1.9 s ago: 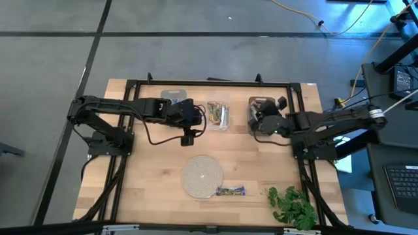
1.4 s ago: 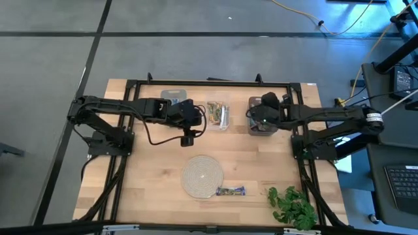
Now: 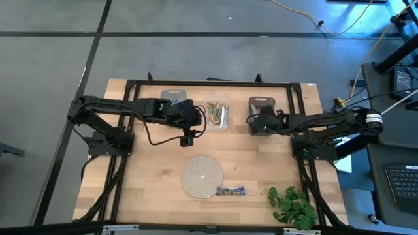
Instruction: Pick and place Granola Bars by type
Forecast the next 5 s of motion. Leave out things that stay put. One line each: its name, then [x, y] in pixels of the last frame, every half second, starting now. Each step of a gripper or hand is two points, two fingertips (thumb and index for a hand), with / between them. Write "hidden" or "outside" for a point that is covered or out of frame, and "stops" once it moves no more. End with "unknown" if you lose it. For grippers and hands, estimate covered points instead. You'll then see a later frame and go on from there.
robot's left gripper: [201, 121]/[201, 131] [202, 121]/[202, 131] [208, 121]/[208, 131] [210, 129]/[210, 139] [211, 148]/[210, 157] [205, 164]/[204, 174] stops
robot's right gripper: [255, 118]/[261, 116] [242, 119]/[246, 114] [240, 138]/[241, 131] [241, 148]/[241, 141] [238, 167]/[237, 160] [228, 195]/[225, 188] [224, 194]/[222, 185] [229, 198]/[227, 184] [233, 194]/[232, 181] [229, 198]/[228, 187] [228, 195]/[228, 188]

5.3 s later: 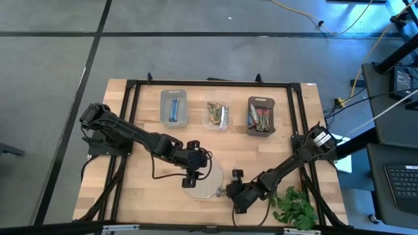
blue-wrapped granola bar: [231, 191] [233, 177] [233, 151] [227, 138] [223, 133] [221, 131] [221, 131] [217, 125] [185, 112] [176, 112] [176, 112]
robot's left gripper: [204, 164]/[203, 174] [205, 153]/[203, 164] [219, 145]/[217, 157] [222, 131]/[220, 142] [222, 123]/[220, 135] [222, 125]/[220, 132] [221, 126]/[221, 131] [220, 120]/[220, 124] [191, 98]/[193, 101] [179, 103]/[181, 105] [178, 105]/[181, 107]
robot's right gripper: [229, 194]/[228, 189] [230, 180]/[231, 177] [233, 154]/[234, 149] [225, 139]/[226, 135] [220, 133]/[222, 129] [218, 132]/[220, 128] [218, 135]/[219, 130] [221, 141]/[225, 126] [236, 136]/[241, 123] stops

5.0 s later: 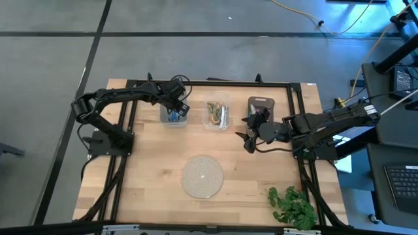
robot's left gripper: [178, 105]/[181, 107] [177, 104]/[182, 108] [180, 96]/[184, 101] [173, 107]/[174, 114] [166, 114]/[167, 120] [159, 112]/[159, 118] [161, 112]/[162, 118] [164, 114]/[165, 120] stops
robot's right gripper: [236, 133]/[242, 120] [236, 133]/[242, 120] [238, 140]/[242, 128] [248, 139]/[249, 127] [259, 134]/[260, 122] [263, 134]/[263, 123] stops

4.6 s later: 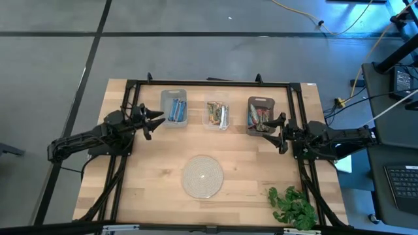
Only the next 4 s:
human hand: outside outside outside outside outside outside outside [408, 207]/[400, 198] [404, 201]/[394, 192]

